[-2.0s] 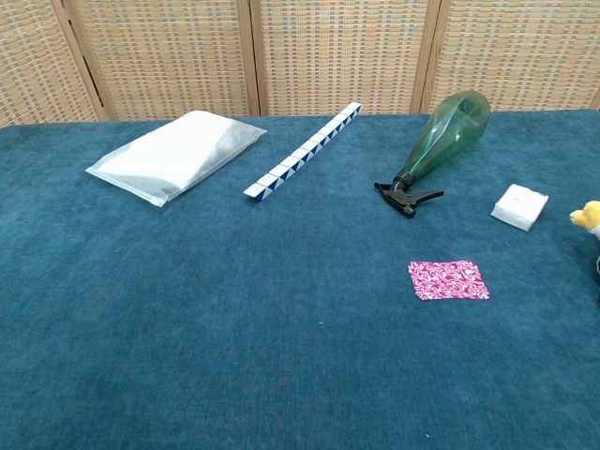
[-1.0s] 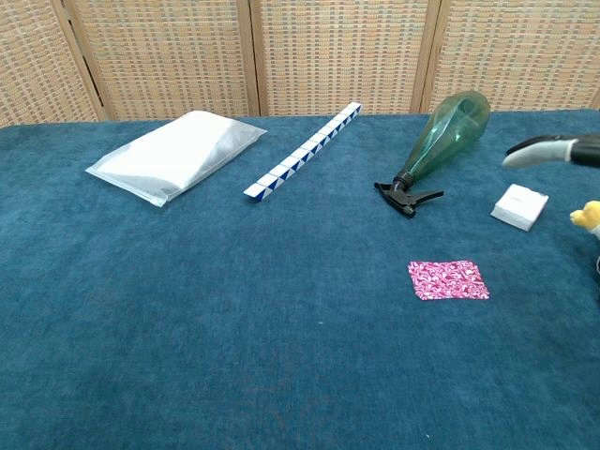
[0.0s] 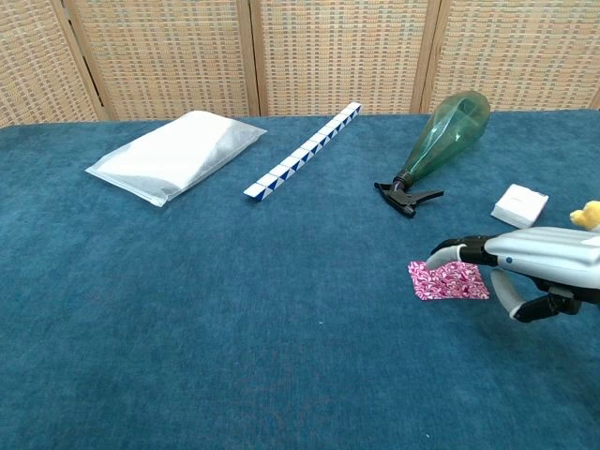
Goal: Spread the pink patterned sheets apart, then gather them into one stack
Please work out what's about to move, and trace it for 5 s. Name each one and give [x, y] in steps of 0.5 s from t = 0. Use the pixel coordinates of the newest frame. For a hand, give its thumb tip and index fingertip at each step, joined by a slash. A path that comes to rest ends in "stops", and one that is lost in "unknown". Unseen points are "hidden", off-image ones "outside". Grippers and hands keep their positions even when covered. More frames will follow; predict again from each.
pink patterned sheet: [448, 280] [450, 285] [461, 312] [473, 352] stops
pink patterned sheet: [449, 280] [450, 283] [454, 294] [456, 296] [456, 296] [465, 299] [495, 310] [533, 329] [555, 343] stops
right robot hand: [494, 272]/[426, 267] [499, 291]/[432, 288] [519, 322]/[444, 323] [537, 351]/[454, 353] [501, 290]/[430, 288] [507, 295]/[440, 293] [545, 315]/[479, 318] [578, 313]/[514, 321] [566, 282]/[513, 269] [522, 273]/[474, 214] [476, 291]/[438, 234]

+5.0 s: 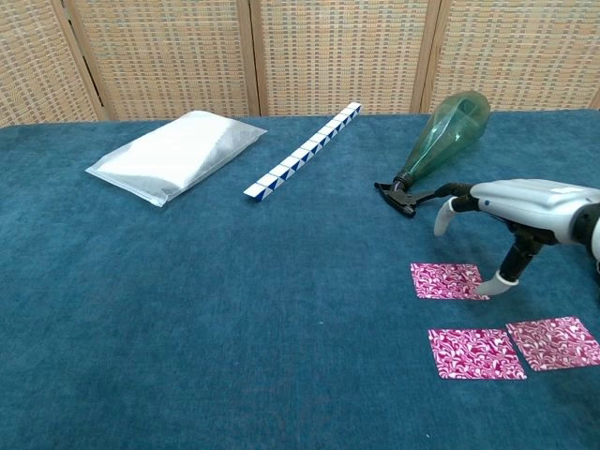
pink patterned sheet: [449, 281] [449, 281] [449, 281] [449, 281] [449, 282] [450, 282] [454, 281] [459, 285] [481, 309] [477, 339] [484, 344]
right robot hand: [476, 291]/[438, 234] [451, 289]/[422, 244] [452, 299]/[423, 253] [451, 302]/[424, 259] [451, 302]/[426, 264] [454, 302]/[429, 264] [458, 301]/[432, 262] [465, 306]/[436, 265] [487, 332]/[454, 285] [484, 361]/[454, 314] [490, 368]/[459, 320]

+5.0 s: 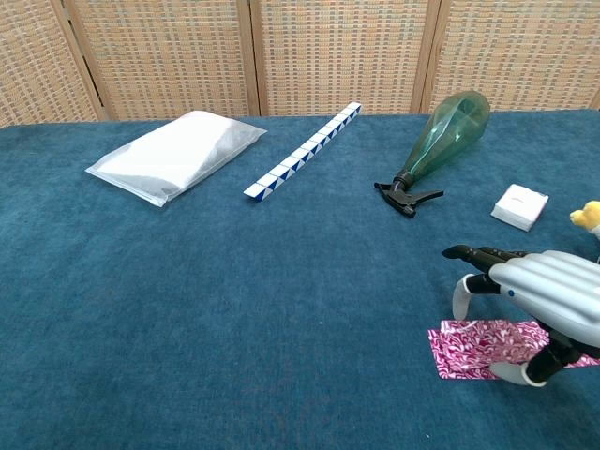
pink patterned sheet: [484, 344] [490, 353] stops
right robot hand: [490, 368]/[459, 320] [499, 385]/[462, 326] [502, 388]/[461, 323] [523, 370]/[475, 301] [555, 370]/[502, 304] [568, 373]/[516, 312] [570, 373]/[518, 315] stops

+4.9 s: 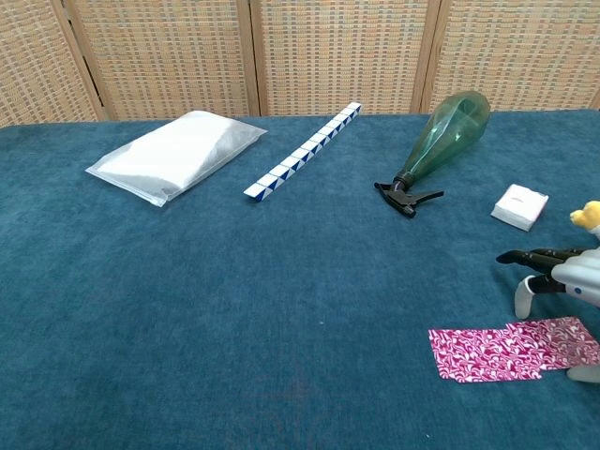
pink patterned sheet: [555, 343] [555, 343] [555, 343] [555, 343] [554, 341] [555, 339] [558, 331] [555, 325] [528, 328] [494, 338] [484, 343]
right robot hand: [568, 373]/[521, 318] [569, 372]/[522, 317] [568, 372]/[522, 317] [567, 372]/[521, 318] [566, 368]/[523, 318] [566, 363]/[525, 316] [569, 354]/[530, 308] [566, 349]/[528, 302] [538, 352]/[501, 304] [504, 363]/[469, 315] [492, 370]/[458, 321]

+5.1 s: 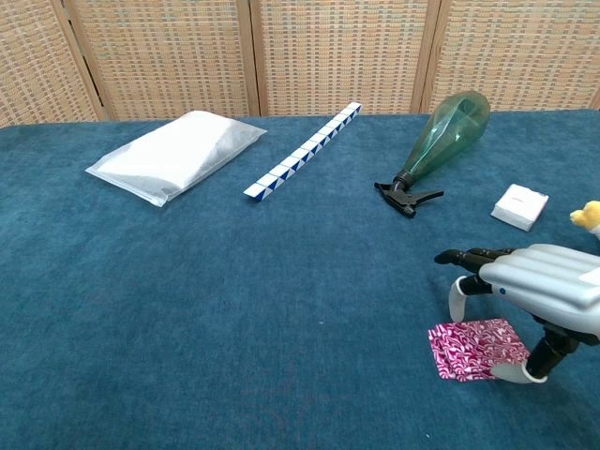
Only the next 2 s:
right robot hand: [491, 370]/[457, 322] [496, 372]/[459, 322] [502, 382]/[463, 325] [550, 301]/[514, 240] outside

